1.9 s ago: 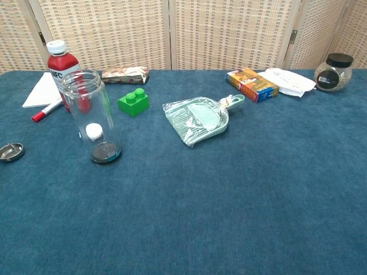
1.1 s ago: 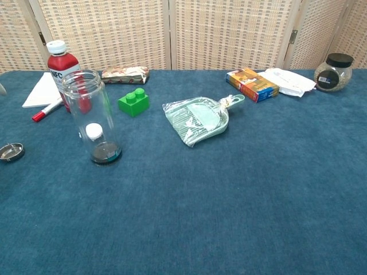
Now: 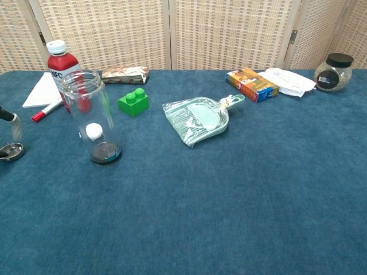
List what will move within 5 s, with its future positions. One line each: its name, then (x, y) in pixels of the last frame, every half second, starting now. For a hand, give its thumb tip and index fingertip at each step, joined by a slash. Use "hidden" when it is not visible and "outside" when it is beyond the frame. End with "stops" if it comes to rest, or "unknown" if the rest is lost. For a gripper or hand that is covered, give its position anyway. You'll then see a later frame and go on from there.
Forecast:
round metal tea strainer: (11, 152) (11, 152) (11, 152) (10, 154) (4, 126) (1, 94) (14, 66) (44, 60) (64, 61) (69, 62) (73, 66)
left robot hand: (7, 154)/(17, 140) (10, 151)/(16, 141) (13, 148)/(16, 144) (11, 151)/(13, 147) (4, 121)/(5, 116) (0, 86)/(0, 81) (13, 56)/(11, 52) (44, 49)/(40, 47) (64, 50)/(60, 48) (71, 52)/(67, 49) (74, 56)/(70, 52)

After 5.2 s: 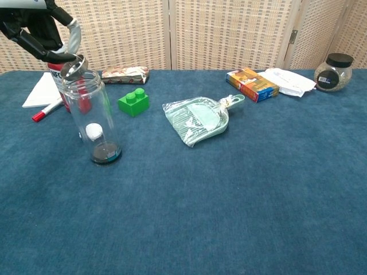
round metal tea strainer: (75, 68) (75, 70) (74, 70) (73, 68) (72, 70) (80, 82) stops
left robot hand: (75, 57)/(72, 54) (74, 60)/(71, 57) (71, 61)/(68, 57) (69, 59)/(66, 56) (67, 58)/(70, 51) (65, 63)/(89, 37) (58, 56)/(80, 29) (40, 49)/(57, 34) (25, 48)/(42, 45) (26, 42)/(49, 47) (41, 46)/(69, 54)

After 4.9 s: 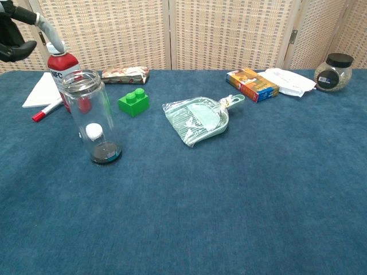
left robot hand: (36, 42)/(63, 52) (61, 62)/(94, 65) (59, 65)/(92, 69) (51, 69)/(85, 73) (53, 76)/(84, 79) (59, 83)/(89, 83) (63, 87)/(92, 85) (64, 89)/(93, 87) (61, 87)/(90, 86) (60, 91)/(88, 88) (58, 91)/(85, 87)

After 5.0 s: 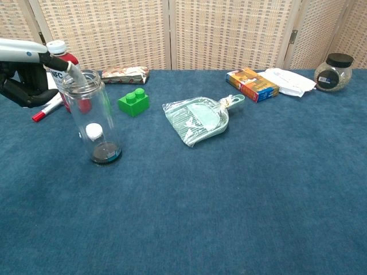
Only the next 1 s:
left robot hand: (58, 91)/(85, 87) (32, 52)/(65, 52) (0, 52)/(7, 44)

